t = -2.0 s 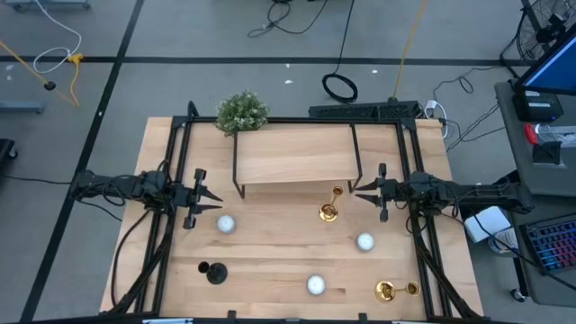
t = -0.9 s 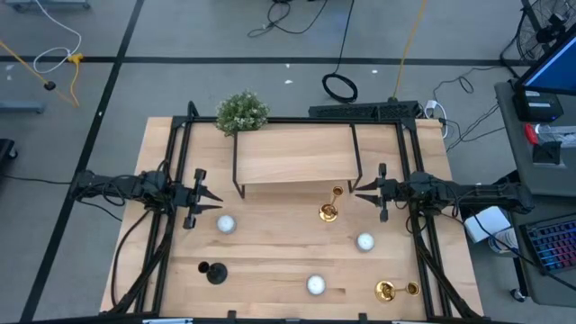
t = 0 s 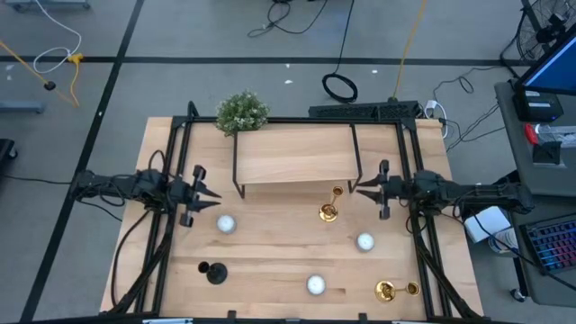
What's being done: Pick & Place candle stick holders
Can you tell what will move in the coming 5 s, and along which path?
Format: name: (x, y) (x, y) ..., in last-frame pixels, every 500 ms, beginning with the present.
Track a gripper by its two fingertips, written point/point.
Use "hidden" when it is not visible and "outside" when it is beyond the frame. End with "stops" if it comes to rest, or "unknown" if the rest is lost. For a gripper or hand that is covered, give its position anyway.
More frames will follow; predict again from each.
gold candlestick holder: (331, 204) (331, 204) (331, 204) (331, 204) (331, 204) (331, 204) (331, 204) (331, 204) (330, 205) (330, 201) (332, 165)
robot's left gripper: (221, 198)/(219, 203) (218, 194)/(216, 200) (222, 189)/(219, 201) (227, 184)/(225, 197) (233, 186)/(230, 199) stops
robot's right gripper: (357, 190)/(357, 185) (360, 187)/(360, 180) (352, 197)/(350, 183) (341, 202)/(339, 189) (336, 205)/(334, 192) (341, 201)/(340, 187) (341, 202)/(342, 189) (330, 206)/(333, 192) (328, 202)/(329, 199) (330, 198)/(330, 198) (333, 150)/(333, 149)

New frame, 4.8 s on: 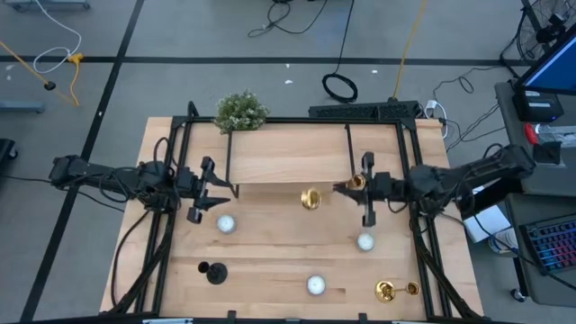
gold candlestick holder: (332, 192) (332, 136) (330, 126) stops
robot's right gripper: (334, 184)/(334, 183) (329, 127)/(330, 126) (329, 116)/(330, 115) (327, 121)/(331, 115) (329, 135)/(336, 123) (358, 173)/(360, 160) (379, 234)/(376, 223) (403, 272)/(397, 264) (413, 292)/(405, 286) (407, 292)/(400, 287) (401, 298)/(393, 293)

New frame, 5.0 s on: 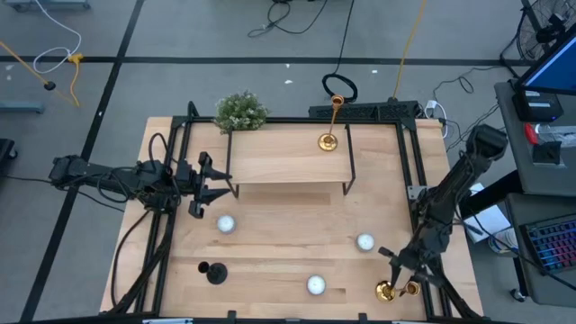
gold candlestick holder: (396, 291) (388, 285) (364, 245) (341, 219) (317, 218) (314, 216) (314, 216) (313, 214) (305, 207) (297, 201) (286, 190)
robot's left gripper: (232, 177)/(230, 189) (232, 176)/(231, 189) (232, 176)/(231, 189) (239, 186)/(236, 199) (273, 199)/(271, 213) (302, 202)/(302, 214) (320, 204)/(320, 217) (320, 205)/(320, 207) (319, 206)/(319, 208) (309, 199)/(309, 200) (288, 182)/(288, 183)
robot's right gripper: (401, 298)/(393, 293) (388, 293)/(387, 292) (356, 244)/(356, 243) (334, 220)/(334, 219) (309, 215)/(309, 214) (308, 215)/(308, 214) (308, 215)/(308, 214) (308, 215)/(308, 213) (308, 218)/(308, 211) (308, 219)/(309, 205) (309, 214)/(311, 200)

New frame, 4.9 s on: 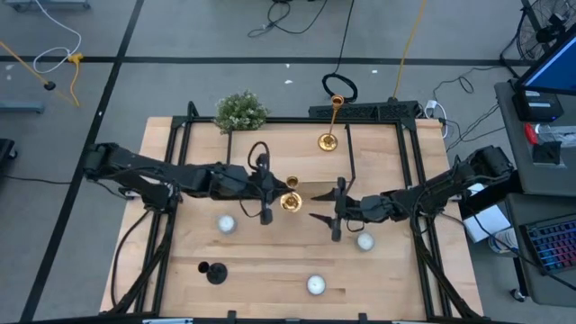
gold candlestick holder: (291, 195) (268, 170) (247, 140) (243, 126) stops
robot's left gripper: (293, 187)/(293, 188) (270, 169)/(270, 170) (247, 131)/(248, 132) (243, 115)/(244, 116) (248, 113)/(250, 114) (248, 112)/(252, 115) (247, 116)/(252, 121) (240, 115)/(249, 125) (235, 139)/(241, 152) (219, 206)/(215, 217) (197, 243)/(194, 252)

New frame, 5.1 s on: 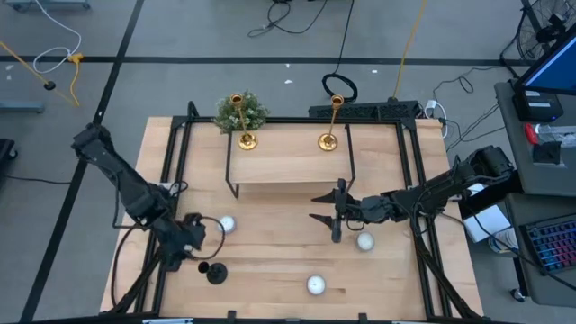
black candlestick holder: (213, 272) (213, 272) (213, 272) (219, 275) (244, 259) (262, 216) (281, 173) (290, 146) (287, 141) (284, 137) (282, 134)
robot's left gripper: (200, 251)/(196, 260) (209, 265)/(203, 274) (213, 267)/(206, 276) (216, 271)/(211, 278) (237, 245)/(234, 254) (258, 181)/(258, 191) (279, 143)/(281, 151) (282, 131)/(287, 136) (274, 124)/(280, 128) stops
robot's right gripper: (309, 214)/(311, 200) (308, 213)/(310, 199) (308, 213)/(310, 199) (308, 213)/(310, 199) (308, 212)/(310, 199) (311, 215)/(313, 202) (314, 230)/(314, 217) stops

